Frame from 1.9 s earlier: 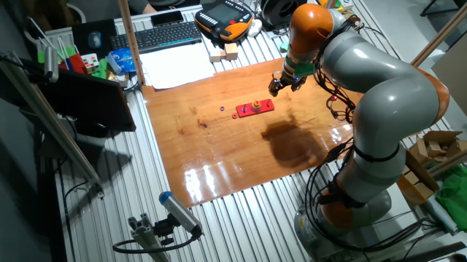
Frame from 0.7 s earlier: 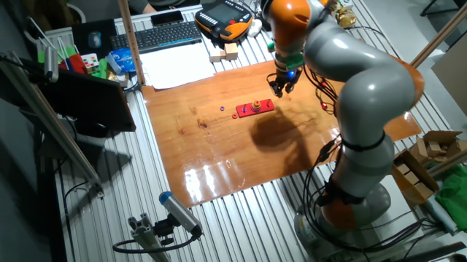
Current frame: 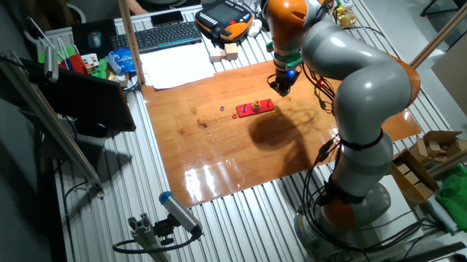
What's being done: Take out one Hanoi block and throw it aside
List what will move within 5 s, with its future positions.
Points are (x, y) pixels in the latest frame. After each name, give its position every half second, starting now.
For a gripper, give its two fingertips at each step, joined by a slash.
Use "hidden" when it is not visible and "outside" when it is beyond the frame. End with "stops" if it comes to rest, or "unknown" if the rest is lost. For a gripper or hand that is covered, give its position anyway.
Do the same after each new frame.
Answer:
gripper: (282, 94)/(282, 94) (282, 94)/(282, 94) (282, 94)/(282, 94) (282, 94)/(282, 94) (279, 93)/(279, 92) (268, 89)/(270, 88) (259, 92)/(265, 88) (254, 96)/(262, 92) (252, 100)/(260, 95) stops

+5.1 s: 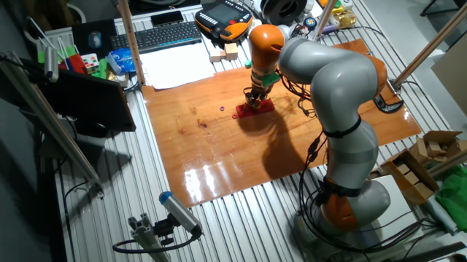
orange Hanoi ring: (256, 104) (256, 104) (256, 104) (256, 104) (256, 104) (256, 101) (271, 89) (276, 86) stops
gripper: (252, 103)/(260, 99) (252, 104)/(259, 100) (252, 104)/(259, 101) (252, 104)/(259, 101) (253, 104)/(258, 101) (254, 102)/(258, 99) (254, 96)/(257, 94) stops

